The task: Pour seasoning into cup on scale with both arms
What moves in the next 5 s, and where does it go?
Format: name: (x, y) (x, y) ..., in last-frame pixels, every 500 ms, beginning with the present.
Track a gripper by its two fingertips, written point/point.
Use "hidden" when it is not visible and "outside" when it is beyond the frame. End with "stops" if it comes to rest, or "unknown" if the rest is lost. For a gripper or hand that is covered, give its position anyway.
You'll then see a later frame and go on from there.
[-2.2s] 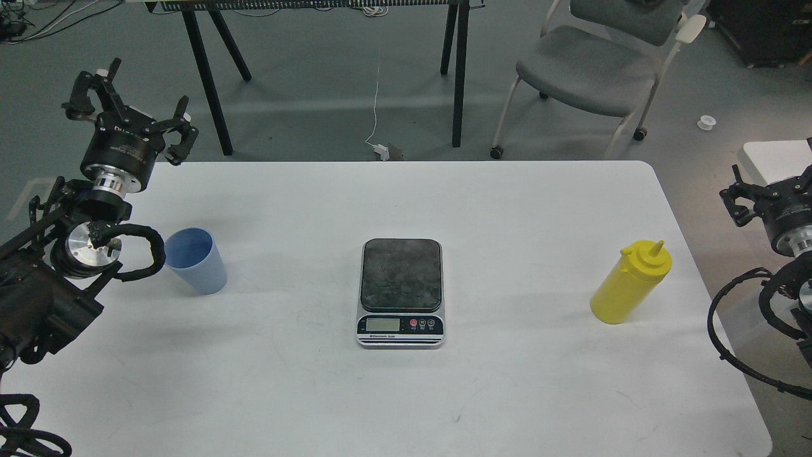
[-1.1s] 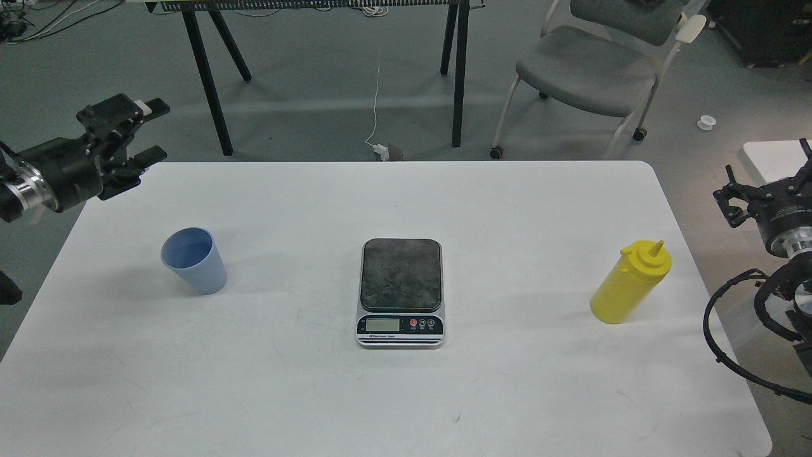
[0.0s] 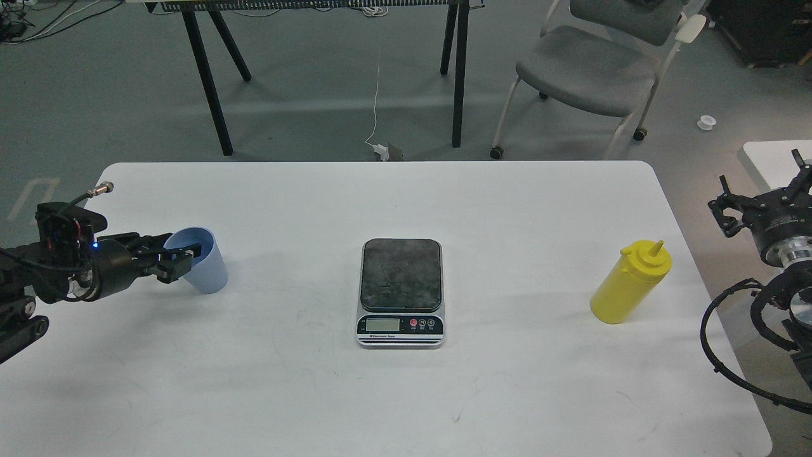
blue plastic cup: (198, 260) (237, 233) (305, 212) (412, 249) (400, 253) stops
yellow squeeze bottle: (629, 283) (629, 283) (629, 283) (629, 283) (629, 283) (629, 283) (629, 283) (629, 283) (627, 281) (624, 276) (629, 265)
robot's left gripper: (195, 249)/(178, 242) (185, 241)/(183, 240) (297, 184)/(296, 183) (407, 229)/(405, 226) (393, 232)/(388, 227) (411, 214)/(380, 193) outside/(357, 35) outside/(199, 13) outside/(182, 33) outside/(170, 34) outside/(166, 39)
robot's right gripper: (794, 154)/(728, 177) (796, 161)/(730, 184) outside/(762, 188) outside/(780, 193) outside/(780, 193) outside/(788, 201) (806, 242)/(738, 267) (701, 316)/(642, 333) (657, 301)/(602, 314) (647, 283)/(593, 295) (651, 255)/(612, 262)

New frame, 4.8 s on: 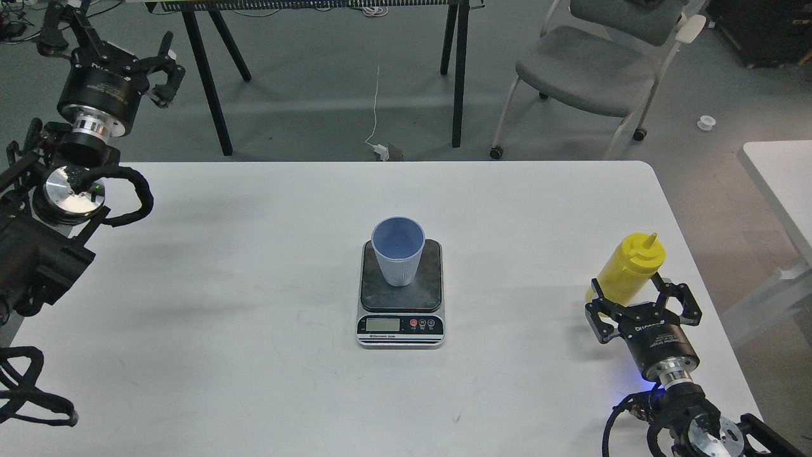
yellow squeeze bottle: (625, 275) (636, 236) (658, 120) (511, 48) (401, 95) (384, 122) (390, 133) (470, 65) (599, 101) (643, 184) (609, 232)
robot's left gripper: outside/(166, 34) (96, 0)/(165, 40) (96, 40)/(162, 75) (110, 90)/(169, 124) (108, 94)/(167, 127) (109, 92)/(168, 125) (108, 90)/(168, 123) (106, 87)/(166, 121) (107, 86)/(167, 119) (112, 91)/(171, 125) (114, 84)/(173, 119)
robot's right gripper: (648, 269)/(600, 279) (648, 232)/(619, 237) (675, 100)/(642, 119) (504, 25)/(497, 55) (379, 114)/(397, 115) (369, 142)/(388, 134) (364, 160)/(383, 150) (444, 66)/(457, 78) (602, 66)/(588, 96) (651, 171)/(623, 186) (613, 216)/(583, 225)

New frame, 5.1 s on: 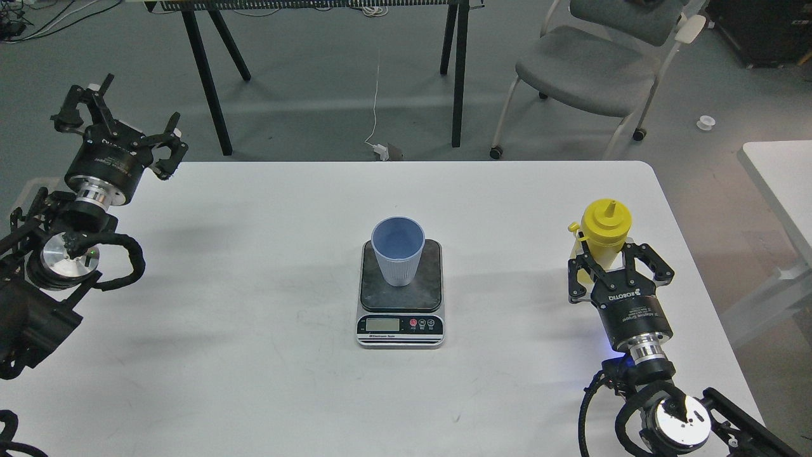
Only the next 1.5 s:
yellow squeeze bottle: (601, 242) (604, 265) (610, 274) (620, 282)
robot's right gripper: (614, 226)/(584, 232) (618, 251)/(588, 257) (636, 263)/(582, 272) (665, 299)/(605, 309)

